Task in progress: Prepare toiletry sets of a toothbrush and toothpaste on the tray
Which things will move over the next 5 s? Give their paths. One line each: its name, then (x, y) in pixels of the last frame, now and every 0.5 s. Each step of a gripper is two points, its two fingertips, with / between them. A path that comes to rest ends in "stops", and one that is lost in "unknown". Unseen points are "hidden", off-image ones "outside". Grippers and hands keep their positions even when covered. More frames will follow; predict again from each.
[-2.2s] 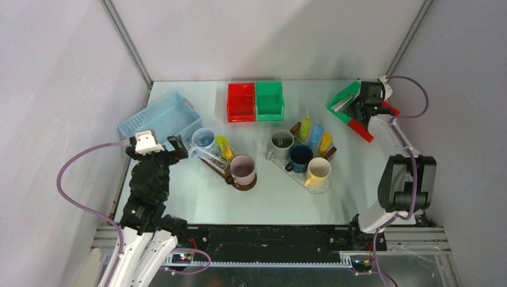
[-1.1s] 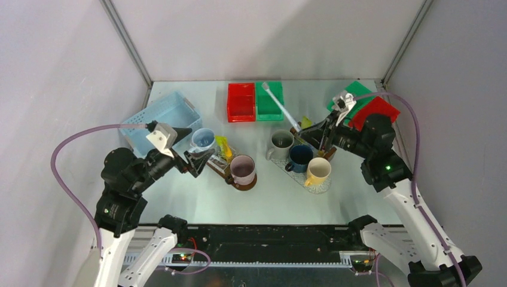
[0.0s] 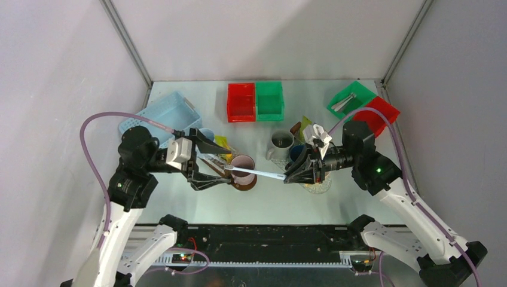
light blue toothbrush: (256, 172) (255, 170) (253, 169) (244, 166) (210, 160) (205, 161) (204, 162) (207, 161) (209, 160) stops
robot's left gripper: (232, 152)/(231, 179) (236, 163)/(235, 177) (237, 168)/(237, 171) (228, 167)/(228, 168) (197, 166)/(198, 166) (194, 169)/(194, 169) (200, 164)/(200, 164) (204, 164)/(204, 164) (209, 162)/(209, 163) stops
robot's right gripper: (283, 180)/(283, 177) (282, 179)/(281, 176) (282, 178)/(281, 176) (284, 179)/(284, 165) (294, 166)/(303, 148) (305, 159)/(320, 143) (307, 159)/(324, 143) stops

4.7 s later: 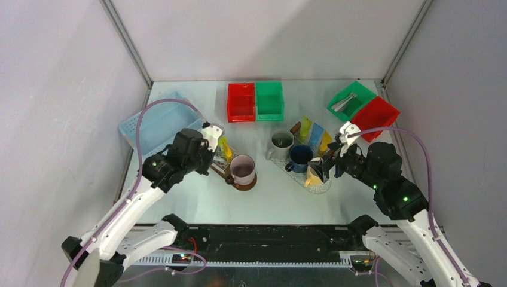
robot's left gripper: (211, 160)/(212, 161) (212, 161)/(213, 162) (206, 158)/(218, 165) (185, 140)/(210, 150) (182, 140)/(204, 141) (189, 141)/(198, 137) (197, 141)/(207, 135) (201, 147)/(207, 142) (203, 147)/(206, 145) (197, 144)/(198, 143) (186, 142)/(186, 141)
robot's right gripper: (309, 162)/(326, 145) (309, 162)/(327, 146) (309, 162)/(327, 145) (317, 145)/(339, 135) (319, 140)/(341, 135) (327, 144)/(351, 140) (333, 154)/(360, 149) (336, 155)/(363, 149) stops

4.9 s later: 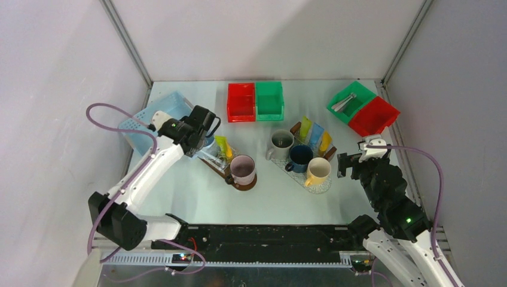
robot's left gripper: (186, 142)/(187, 141) (185, 145)/(186, 144) (187, 145)/(187, 144) (187, 149)/(189, 145) (182, 155)/(189, 140) (161, 149)/(178, 128) (154, 128)/(181, 119) (153, 123)/(181, 117) (148, 125)/(175, 117) (148, 124)/(174, 117) (153, 122)/(179, 117)
robot's right gripper: (339, 154)/(367, 148) (338, 154)/(366, 148) (339, 155)/(367, 149) (339, 155)/(367, 149) (339, 156)/(367, 149) (339, 141)/(367, 140) (343, 118)/(362, 128) (340, 104)/(350, 114) (338, 111)/(343, 117) (339, 112)/(339, 112) (346, 106)/(346, 107)

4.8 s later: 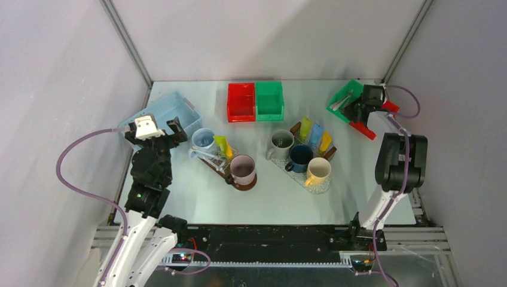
grey toothbrush: (348, 100) (332, 90) (308, 88) (271, 105) (261, 109) (258, 109) (262, 116) (270, 123) (278, 119) (280, 122) (276, 127)
robot's left gripper: (150, 123)/(176, 117) (166, 112)/(191, 109) (208, 109)/(228, 112) (241, 102)/(256, 105) (265, 108)/(274, 110) (270, 113)/(271, 113) (271, 123)/(271, 123) (278, 132)/(278, 133) (264, 124)/(281, 136) (237, 133)/(259, 142) (223, 135)/(245, 142)
robot's right gripper: (342, 111)/(342, 111) (346, 102)/(346, 102) (312, 114)/(313, 114) (281, 132)/(281, 132) (277, 132)/(277, 131) (273, 136)/(280, 129) (277, 121)/(288, 110) (265, 120)/(271, 114) (272, 112)/(272, 112) (276, 113)/(276, 113) (271, 120)/(272, 119)

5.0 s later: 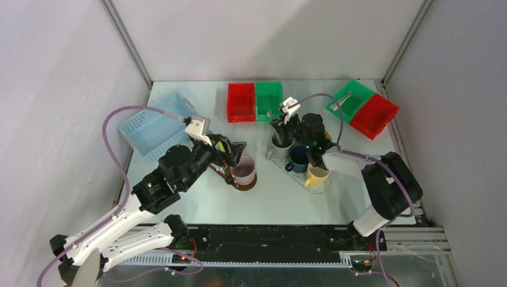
white toothbrush: (342, 101) hidden hidden (342, 101) (342, 101) (342, 101) (342, 101) (342, 101) (344, 102) (348, 106) (356, 98)
robot's left gripper: (222, 135)/(245, 142) (221, 135)/(244, 142) (203, 131)/(227, 134) (172, 133)/(197, 129) (158, 143)/(184, 138) (154, 145)/(180, 138) stops
robot's right gripper: (272, 120)/(272, 120) (272, 126)/(284, 117) (319, 92)/(336, 91) (341, 93)/(355, 100) (340, 89)/(351, 97) (342, 99)/(346, 102) (344, 102)/(346, 105) (342, 100)/(345, 105) (340, 101)/(343, 106) (343, 109)/(344, 110) (351, 101)/(352, 102)

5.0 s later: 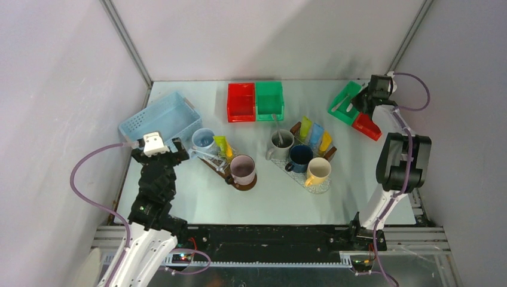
white toothbrush: (356, 97) (350, 87) (314, 104) (296, 128) (293, 134) (294, 136) (294, 137) (294, 138) (295, 137) (295, 144) (295, 144)
robot's right gripper: (352, 100)/(353, 101) (347, 92)/(348, 92) (313, 114)/(314, 114) (294, 138)/(295, 137) (293, 140)/(294, 139) (295, 143)/(297, 143) (295, 143)/(297, 142) (295, 144)/(297, 143) (296, 143)/(298, 142) (296, 143)/(299, 142) (306, 121)/(313, 119)

